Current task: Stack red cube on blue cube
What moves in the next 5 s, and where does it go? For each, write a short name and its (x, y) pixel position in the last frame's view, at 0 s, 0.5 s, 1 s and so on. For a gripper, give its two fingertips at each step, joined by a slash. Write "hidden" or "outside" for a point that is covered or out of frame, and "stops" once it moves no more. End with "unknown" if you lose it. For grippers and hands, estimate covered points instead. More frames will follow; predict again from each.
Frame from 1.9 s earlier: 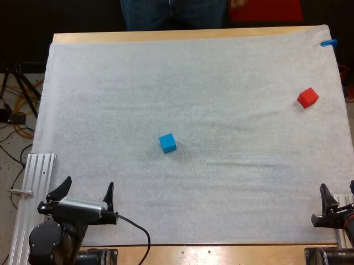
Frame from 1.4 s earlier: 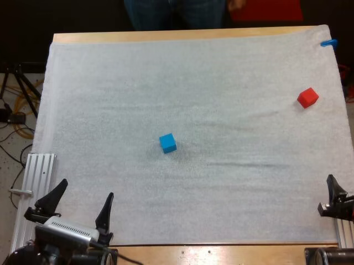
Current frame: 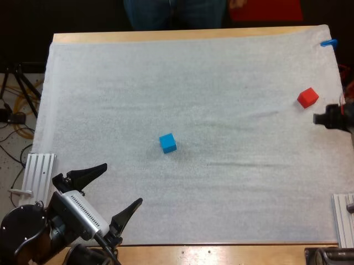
red cube: (308, 98) (308, 98) (308, 98) (308, 98) (309, 96) (310, 87) (278, 86) (211, 108) (182, 119) (172, 126) hidden
robot's left gripper: (121, 198)/(117, 171) (121, 198)/(117, 171) (121, 198)/(117, 170) (121, 198)/(117, 170) (121, 198)/(117, 170) (121, 198)/(117, 170) (108, 199)/(105, 168) (109, 206)/(110, 171) stops
robot's right gripper: (350, 121)/(344, 95) (335, 95)/(326, 68) (328, 91)/(320, 66) (317, 105)/(309, 83) (314, 103)/(308, 87) (324, 92)/(319, 73) (278, 90)/(267, 72) (217, 117)/(201, 104) (188, 121)/(171, 110) (172, 137)/(155, 129) (173, 139)/(157, 132)

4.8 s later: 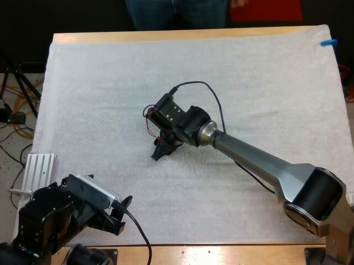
robot's left gripper: (109, 206)/(109, 171) (109, 206)/(109, 171) (109, 206)/(109, 171) (109, 203)/(110, 168) (114, 176)/(109, 144) (92, 134)/(82, 101) (86, 133)/(74, 100) (87, 134)/(76, 101) (81, 147)/(65, 118) (87, 197)/(73, 177) (98, 222)/(87, 198)
robot's right gripper: (175, 140)/(158, 132) (173, 137)/(156, 129) (173, 136)/(154, 128) (176, 125)/(155, 115) (202, 102)/(184, 86) (266, 70)/(254, 49) (341, 46)/(340, 34) outside outside outside outside

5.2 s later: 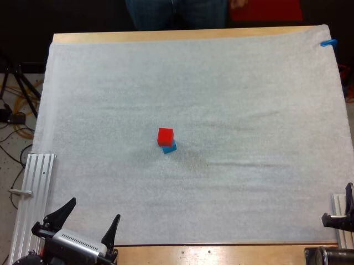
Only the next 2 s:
robot's left gripper: (99, 222)/(89, 199) (88, 201)/(72, 181) (95, 198)/(82, 175) stops
robot's right gripper: outside outside (351, 177)/(351, 172) (348, 185)/(348, 179) (348, 185)/(348, 179)

